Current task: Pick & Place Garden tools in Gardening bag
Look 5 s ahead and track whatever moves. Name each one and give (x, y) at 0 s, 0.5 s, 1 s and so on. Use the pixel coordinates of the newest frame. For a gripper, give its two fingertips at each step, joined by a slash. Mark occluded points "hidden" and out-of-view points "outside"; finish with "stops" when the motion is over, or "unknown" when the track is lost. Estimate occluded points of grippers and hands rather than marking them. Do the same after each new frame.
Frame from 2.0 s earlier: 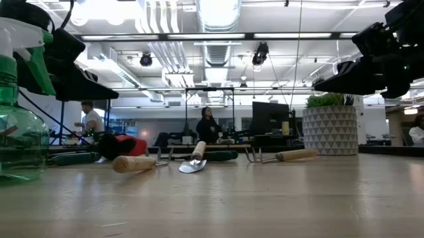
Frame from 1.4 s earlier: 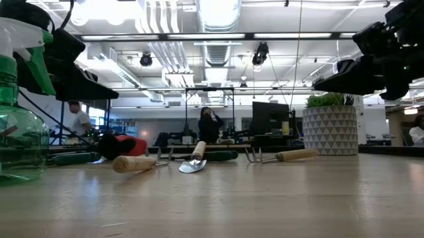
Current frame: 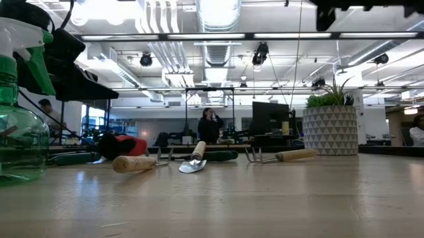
robot's right gripper: outside (275, 19)/(275, 19) (282, 37)/(282, 37) (350, 49)/(350, 49) outside outside outside outside outside outside outside

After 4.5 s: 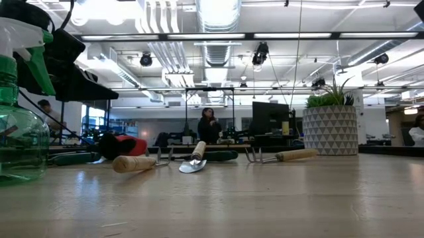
beige and green gardening bag: hidden hidden hidden (416, 97) (388, 99) (355, 99) (321, 97) (291, 93) (269, 95) (276, 98) (276, 98)
robot's right gripper: outside outside outside (392, 73)/(392, 73) (317, 90)/(317, 90) (247, 72)/(247, 72) (197, 74)/(197, 74) (162, 62)/(162, 62) (155, 74)/(155, 74) (157, 77)/(157, 77) (158, 75)/(155, 79)

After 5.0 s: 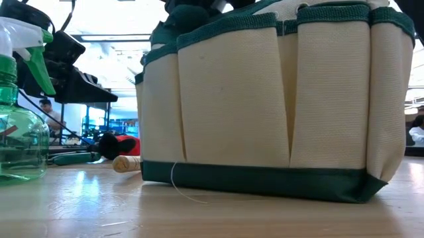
robot's right gripper: (158, 75)/(155, 79) (166, 48)/(159, 57) (192, 25)/(184, 35) (242, 19)/(234, 27) (233, 10)/(233, 10) (239, 56)/(239, 56) (237, 62)/(237, 63) (245, 63)/(245, 63) (251, 67)/(251, 67) (266, 77)/(266, 77) (265, 50)/(265, 50)

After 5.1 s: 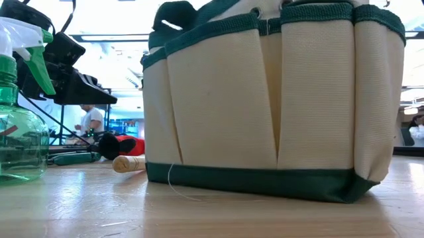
robot's right gripper: (260, 41)/(260, 41) outside outside outside outside (227, 6)/(227, 7) outside/(240, 2) (285, 11)/(276, 25) (284, 27)/(275, 43) (285, 63)/(276, 74) (284, 64)/(276, 74)

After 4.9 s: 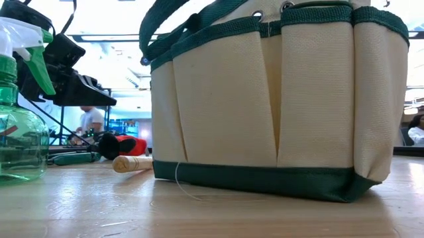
beige and green gardening bag: (278, 96) (278, 96) (270, 96) (270, 96) (259, 95) (256, 95) (252, 95) stops
robot's left gripper: (115, 104)/(114, 104) (114, 104)/(114, 104) (115, 104)/(114, 104) (114, 104)/(114, 104) (114, 104)/(114, 104) (116, 101)/(115, 101) (116, 101)/(116, 101) (119, 92)/(118, 92) (118, 66)/(118, 66) (125, 26)/(125, 26) (161, 5)/(161, 5)
robot's right gripper: (284, 63)/(276, 74) (280, 62)/(280, 63) (272, 40)/(271, 41) (270, 33)/(270, 33) (258, 13)/(258, 13) (260, 23)/(260, 23) outside (249, 5)/(248, 8) stops

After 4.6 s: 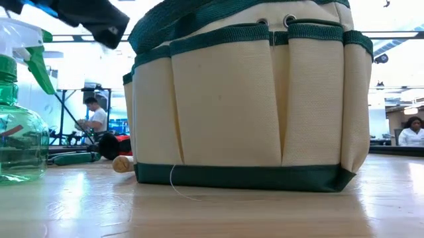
robot's left gripper: (126, 18)/(126, 18) outside (214, 9)/(214, 9) (232, 31)/(232, 31) (233, 29)/(233, 29) (233, 29)/(233, 29) (233, 29)/(233, 29) (239, 28)/(239, 28) (244, 38)/(244, 38) (229, 76)/(229, 76) (211, 74)/(211, 74)
robot's right gripper: (248, 6)/(247, 9) (248, 6)/(247, 9) (249, 6)/(248, 9) (248, 6)/(247, 9) (245, 7)/(244, 10) outside/(245, 16) outside (316, 10)/(312, 17) (326, 17)/(323, 26) (331, 22)/(328, 30) (332, 22)/(328, 32)

